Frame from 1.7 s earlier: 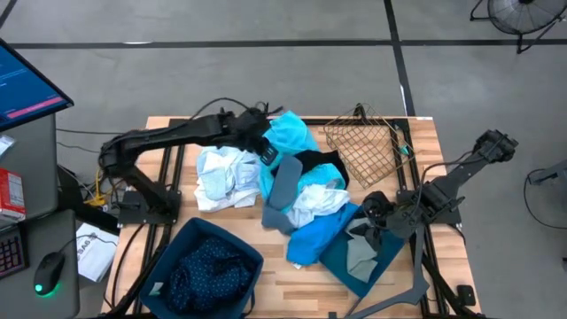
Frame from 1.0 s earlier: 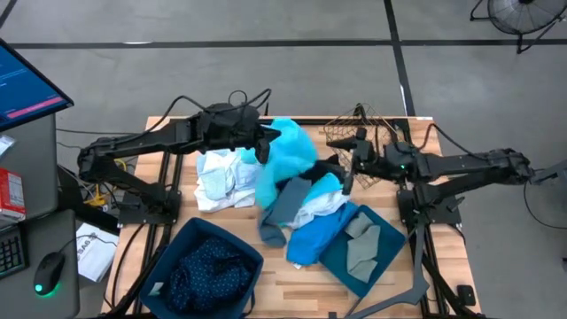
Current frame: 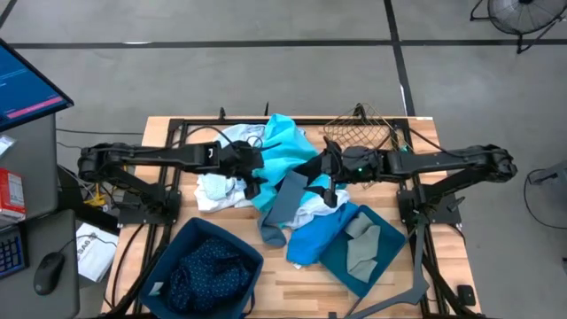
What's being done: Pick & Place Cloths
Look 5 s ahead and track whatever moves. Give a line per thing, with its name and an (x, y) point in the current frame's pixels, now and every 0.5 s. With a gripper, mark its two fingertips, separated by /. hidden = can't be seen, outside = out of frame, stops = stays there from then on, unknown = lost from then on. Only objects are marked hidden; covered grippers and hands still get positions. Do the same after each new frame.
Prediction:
turquoise and white garment: (291, 173) (291, 174) (291, 174) (291, 175) (284, 168) (282, 168) (281, 168) (280, 166) (280, 165) stops
gray-blue sock: (283, 208) (283, 208) (283, 208) (281, 180) (270, 157) (272, 157) (277, 164) (281, 173) (286, 189) (288, 208) (286, 210)
black sock: (312, 167) (312, 167) (312, 167) (305, 157) (292, 144) (295, 146) (299, 147) (300, 147) (302, 147) (304, 152) (305, 158)
robot's left gripper: (264, 167)/(268, 180) (263, 175)/(268, 190) (266, 185)/(267, 185) (267, 151)/(267, 151) (268, 122)/(268, 122) (272, 122)/(272, 122) (279, 128)/(279, 128) (279, 127)/(279, 127) (274, 117)/(274, 117) (278, 129)/(278, 129) (278, 131)/(278, 131)
robot's right gripper: (303, 187)/(306, 164) (303, 187)/(307, 165) (303, 188)/(307, 166) (299, 182)/(303, 159) (294, 166)/(299, 142) (294, 158)/(300, 134) (296, 160)/(303, 141) (298, 158)/(299, 157) (321, 190)/(321, 189) (326, 193)/(328, 180) (304, 168)/(308, 150)

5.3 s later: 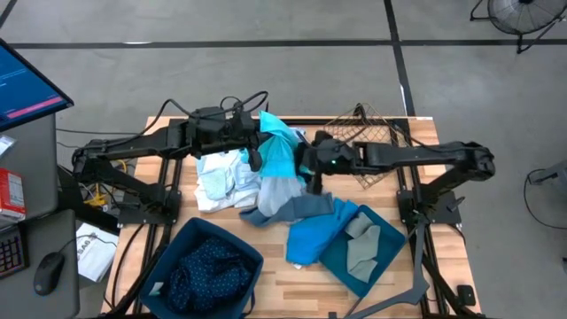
turquoise and white garment: (283, 163) (283, 163) (283, 166) (282, 166) (280, 165) (269, 160) (259, 155) (249, 151) (239, 153) (256, 165) (297, 136)
black sock: (305, 158) (306, 158) (309, 167) (310, 172) (310, 178) (312, 187) (314, 195) (315, 202) stops
robot's left gripper: (278, 131)/(278, 131) (278, 131)/(278, 131) (280, 139)/(280, 139) (281, 141)/(281, 141) (276, 128)/(276, 128) (227, 81)/(227, 81) (228, 86)/(228, 86) (237, 89)/(237, 89) (258, 110)/(258, 110) (269, 131)/(269, 131) (282, 99)/(282, 99)
robot's right gripper: (294, 170)/(298, 153) (312, 149)/(312, 149) (313, 164)/(314, 155) (300, 181)/(299, 165) (310, 177)/(310, 177) (318, 187)/(318, 185) (305, 191)/(307, 169) (275, 160)/(282, 133) (253, 160)/(261, 135) (254, 147)/(254, 144) (314, 97)/(314, 97)

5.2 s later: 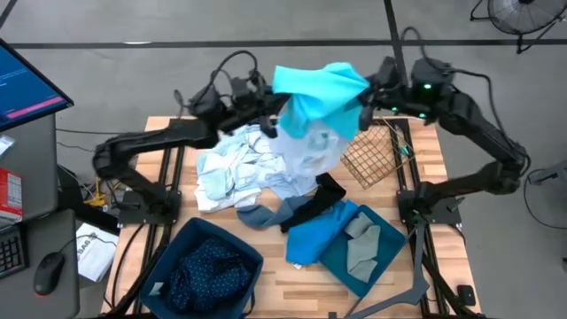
turquoise and white garment: (317, 113) (345, 108) (354, 107) (354, 124) (354, 139) (354, 145) (354, 147) (353, 148) (354, 149) (357, 151) (359, 151)
robot's left gripper: (296, 85)/(296, 85) (328, 61)/(328, 61) (339, 64)/(339, 64) (347, 85)/(347, 85) (345, 107)/(345, 107) (334, 126)/(337, 131) (335, 125)/(338, 132) (341, 133)/(342, 139) (337, 118)/(337, 125) (306, 93)/(305, 103) (268, 80)/(264, 92)
robot's right gripper: (342, 84)/(342, 84) (385, 55)/(385, 55) (397, 55)/(397, 55) (378, 113)/(378, 113) (379, 143)/(379, 143) (366, 150)/(378, 143) (337, 149)/(348, 136) (331, 141)/(333, 138) (382, 124)/(382, 124) (364, 143)/(364, 143) (357, 155)/(357, 155)

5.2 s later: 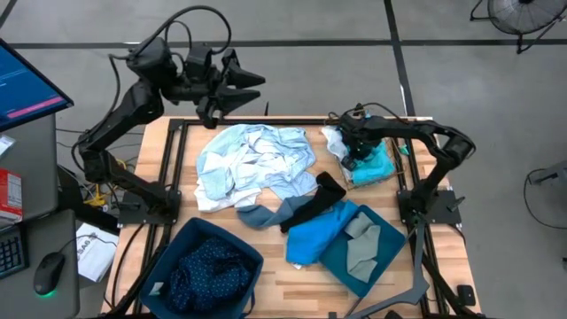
robot's left gripper: (265, 81)/(261, 92) (267, 85)/(263, 96) (267, 85)/(263, 96) (267, 85)/(263, 96) (268, 89)/(265, 100) (268, 89)/(265, 100) stops
robot's right gripper: (357, 158)/(357, 157) (352, 152)/(354, 148) (348, 149)/(356, 137) (317, 153)/(323, 140) (323, 143)/(323, 142) (312, 155)/(314, 145) (318, 157)/(322, 139) (327, 134)/(327, 134) (354, 148)/(354, 148) (354, 167)/(354, 167) (353, 157)/(356, 152)

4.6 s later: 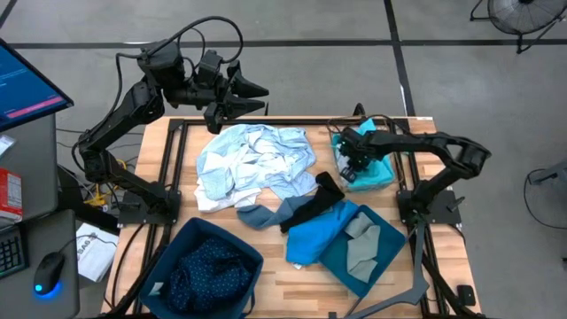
robot's left gripper: (269, 94)/(265, 104) (269, 94)/(265, 104) (269, 94)/(266, 104) (269, 94)/(266, 104) (269, 94)/(266, 104) (269, 95)/(266, 105) (269, 95)/(266, 105) (269, 106)/(266, 115) (270, 146)/(272, 156) (281, 168)/(284, 180) (292, 193)/(295, 207)
robot's right gripper: (354, 167)/(354, 166) (353, 156)/(358, 149) (330, 153)/(334, 142) (330, 149)/(331, 146) (342, 142)/(342, 142) (352, 167)/(352, 167) (352, 155)/(354, 151) (353, 143)/(361, 133) (353, 136)/(361, 125) (350, 147)/(356, 136) (348, 159)/(354, 148)

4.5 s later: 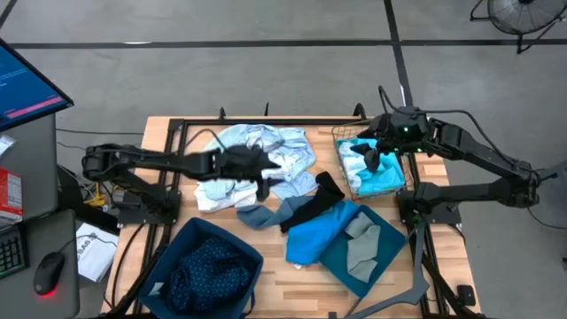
bright blue cloth: (317, 234) (317, 234) (317, 234) (317, 234) (317, 230) (309, 214) (295, 202) (293, 200) (327, 170) (368, 135) (363, 149)
robot's left gripper: (281, 168)/(284, 180) (292, 193)/(295, 207) (302, 218)/(303, 233) (297, 229)/(298, 242) (298, 230)/(298, 230) (299, 192)/(299, 192) (292, 182)/(292, 182) stops
robot's right gripper: (350, 147)/(356, 136) (348, 159)/(354, 148) (349, 180)/(352, 168) (350, 185)/(353, 172) (349, 183)/(353, 170) (330, 192)/(332, 176) (287, 196)/(289, 175) (282, 197)/(282, 194) (316, 145)/(316, 145) (363, 118)/(363, 118) (354, 144)/(354, 144)

